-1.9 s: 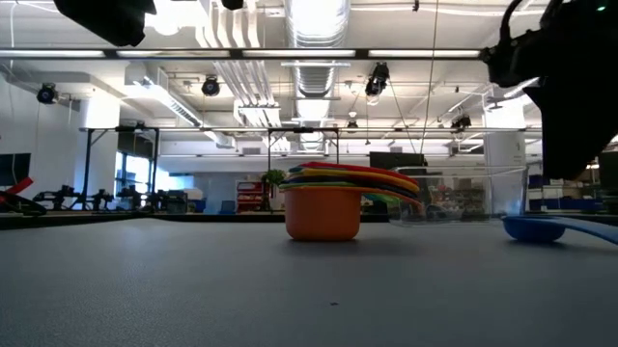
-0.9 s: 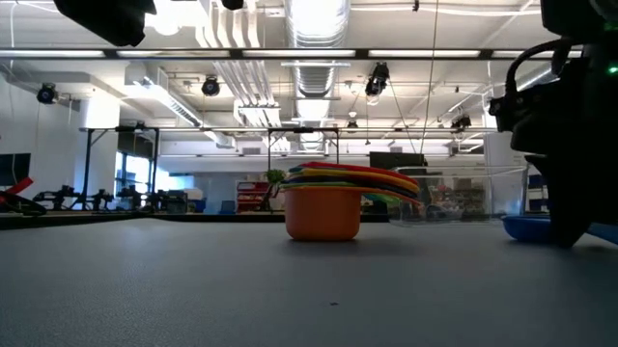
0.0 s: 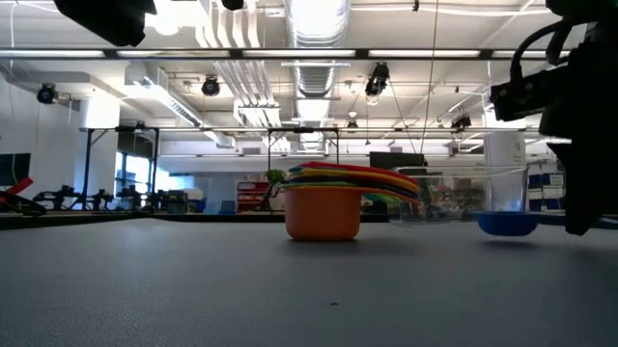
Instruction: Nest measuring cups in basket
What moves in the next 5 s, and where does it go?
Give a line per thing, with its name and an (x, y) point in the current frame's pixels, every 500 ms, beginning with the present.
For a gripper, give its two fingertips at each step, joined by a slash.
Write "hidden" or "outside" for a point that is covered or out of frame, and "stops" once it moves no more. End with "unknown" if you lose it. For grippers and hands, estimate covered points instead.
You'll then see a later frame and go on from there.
small blue measuring cup: (529, 223) (440, 109) (369, 95) (343, 122) (335, 142) (337, 167) (338, 173) stops
robot's left gripper: outside outside outside outside outside outside outside (316, 20)/(321, 13) (342, 56)/(342, 56) (374, 89)/(374, 89) (355, 130)/(355, 130)
robot's right gripper: (577, 231)/(581, 225) (474, 122)/(475, 122) (391, 97)/(392, 98) (370, 132)/(368, 132) (370, 151)/(367, 148) (369, 149)/(365, 144) (377, 137)/(371, 137) (408, 116)/(400, 117) (406, 125)/(405, 125) (424, 143)/(424, 143) (421, 181)/(421, 181)

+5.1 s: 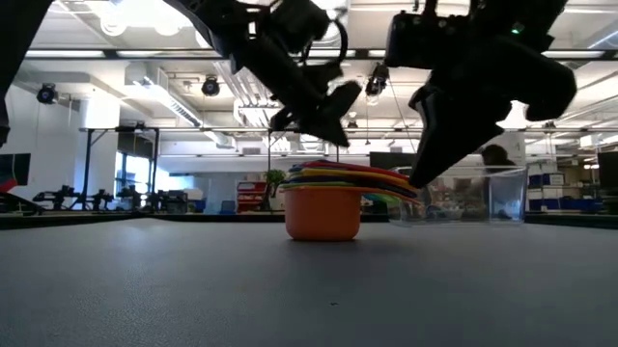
robot's left gripper: (345, 145)/(345, 145) (332, 209)/(332, 209) (350, 227)/(350, 227) (364, 222)/(364, 222) (372, 218)/(372, 218) (371, 216)/(371, 216) (356, 178)/(356, 178) (333, 57)/(333, 57) (315, 29)/(315, 29) (329, 30)/(329, 30) (329, 29)/(329, 29)
robot's right gripper: (413, 182)/(413, 182) (396, 178)/(396, 178) (397, 186)/(397, 186) (409, 212)/(409, 212) (399, 208)/(399, 208) (405, 210)/(405, 210) (443, 179)/(443, 179) (442, 123)/(442, 123) (412, 85)/(412, 85) (393, 75)/(392, 76) (382, 142)/(377, 140)

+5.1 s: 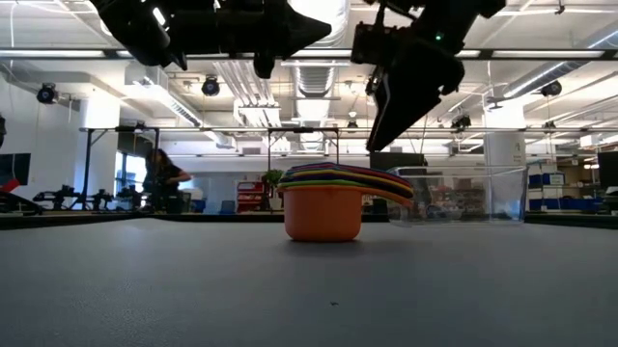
small blue measuring cup: (335, 173) (335, 173) (344, 174) (344, 174) (326, 174) (325, 174) (324, 176) (319, 170) (329, 141) (373, 114) (405, 128)
stack of colorful measuring cups: (334, 200) (334, 200) (338, 198) (336, 198) (322, 200) (321, 200) (321, 201) (315, 194) (325, 163) (370, 131) (402, 143)
robot's right gripper: (376, 144)/(371, 144) (365, 161)/(356, 164) (366, 197)/(354, 196) (365, 194)/(355, 194) (369, 198)/(360, 196) (370, 207)/(362, 204) (371, 218)/(366, 214) (364, 208)/(361, 206) (368, 184)/(365, 184) (412, 138)/(412, 139) (447, 151)/(449, 150)

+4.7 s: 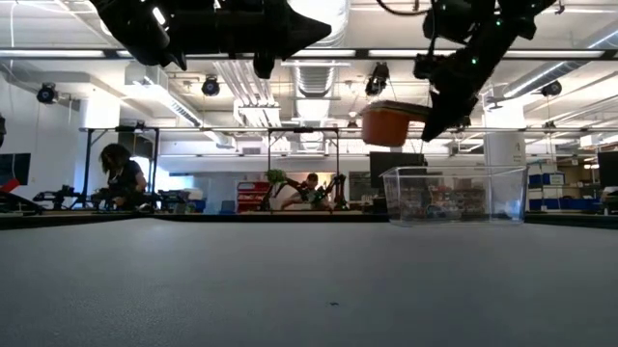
small blue measuring cup: (397, 107) (411, 142) (425, 176) (429, 189) stops
stack of colorful measuring cups: (394, 121) (408, 157) (422, 192) (427, 203) stops
robot's left gripper: (329, 30)/(329, 30) (329, 30)/(329, 30) (329, 31)/(329, 31) (329, 33)/(329, 33) (329, 37)/(329, 37) (307, 21)/(307, 21) outside (224, 32)/(224, 32) (202, 74)/(202, 74) (205, 82)/(205, 82) (214, 80)/(214, 80)
robot's right gripper: (422, 131)/(424, 132) (450, 158)/(452, 157) (448, 184)/(448, 182) (449, 182)/(450, 179) (447, 95)/(450, 98) outside outside (497, 9)/(497, 12) (476, 103)/(478, 104) (478, 127)/(479, 127) (476, 146)/(478, 148)

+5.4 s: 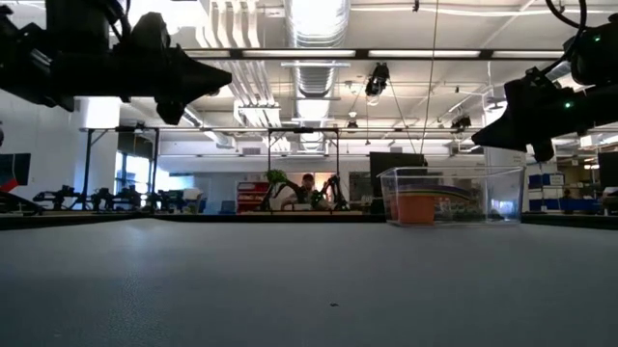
robot's left gripper: (230, 79)/(230, 79) (272, 47)/(272, 47) outside outside (148, 42)/(148, 42) (150, 86)/(150, 85) (149, 84)/(149, 84) (151, 94)/(151, 94) (151, 90)/(151, 90) stops
robot's right gripper: (475, 144)/(477, 146) (470, 141)/(472, 143) (470, 139)/(471, 141) (471, 140)/(473, 141) (471, 139)/(473, 140) (476, 144)/(478, 144) (473, 132)/(474, 133) (473, 132)/(474, 133) (472, 127)/(473, 129) stops

